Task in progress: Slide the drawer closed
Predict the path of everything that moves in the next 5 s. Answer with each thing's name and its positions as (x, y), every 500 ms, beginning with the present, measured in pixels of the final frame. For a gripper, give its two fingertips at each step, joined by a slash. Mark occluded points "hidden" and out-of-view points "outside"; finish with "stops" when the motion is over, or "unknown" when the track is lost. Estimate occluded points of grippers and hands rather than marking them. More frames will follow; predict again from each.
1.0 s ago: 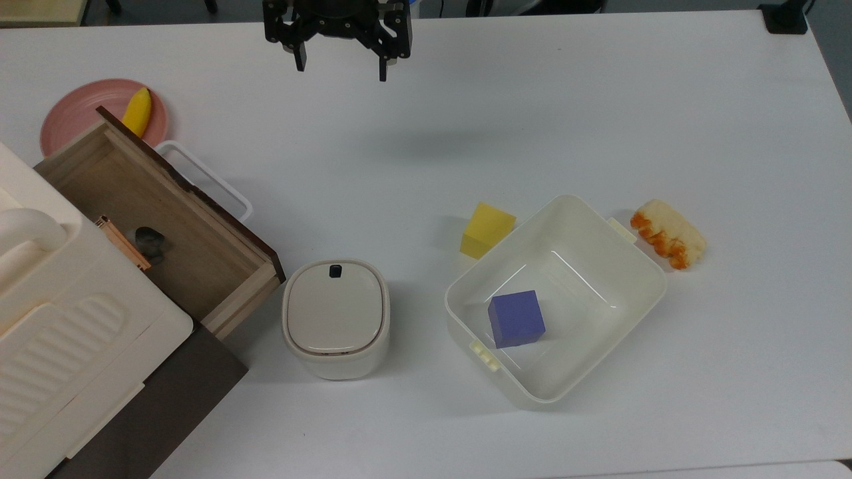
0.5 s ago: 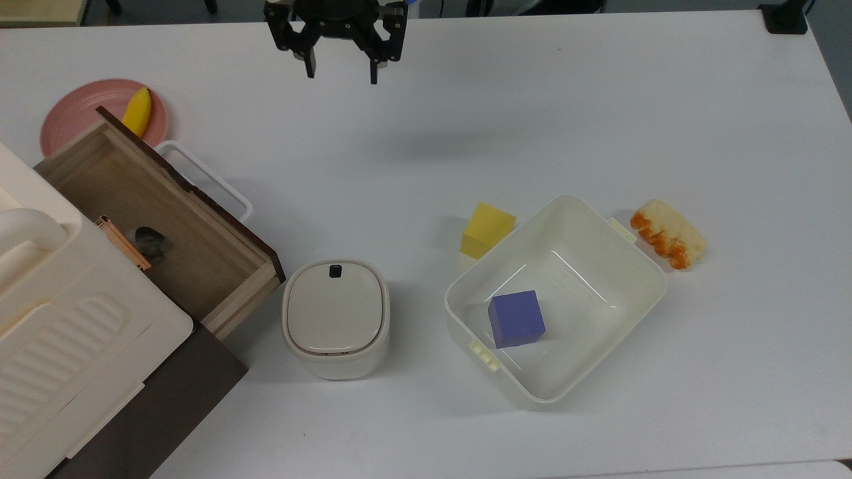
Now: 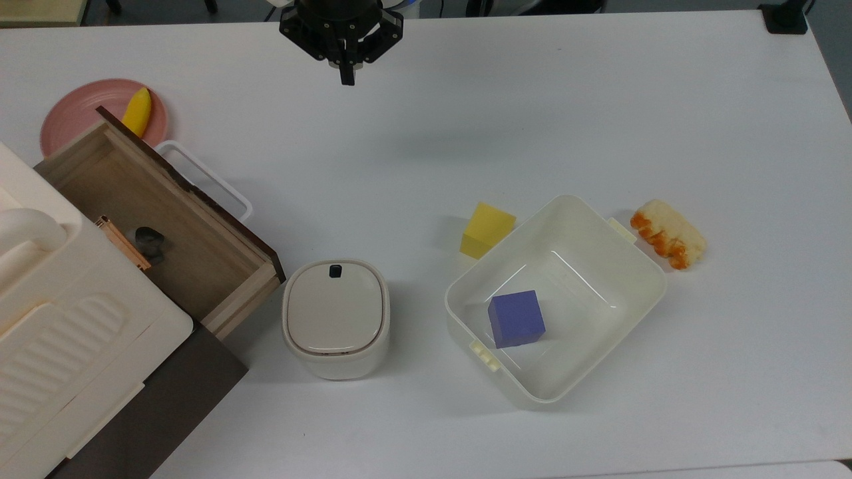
wooden drawer with white handle: (154, 225) (154, 225) (154, 225) (154, 225) (128, 246) (90, 282) (82, 289) stops
gripper: (348, 79)/(350, 79) (314, 78)/(315, 78) (246, 128)/(247, 128) (229, 169)/(229, 169) (201, 197)/(202, 197) (158, 227)/(159, 227) (152, 236)/(153, 236) (206, 227)/(206, 227) (312, 156)/(312, 156) (339, 99)/(341, 99) (335, 65)/(358, 65)

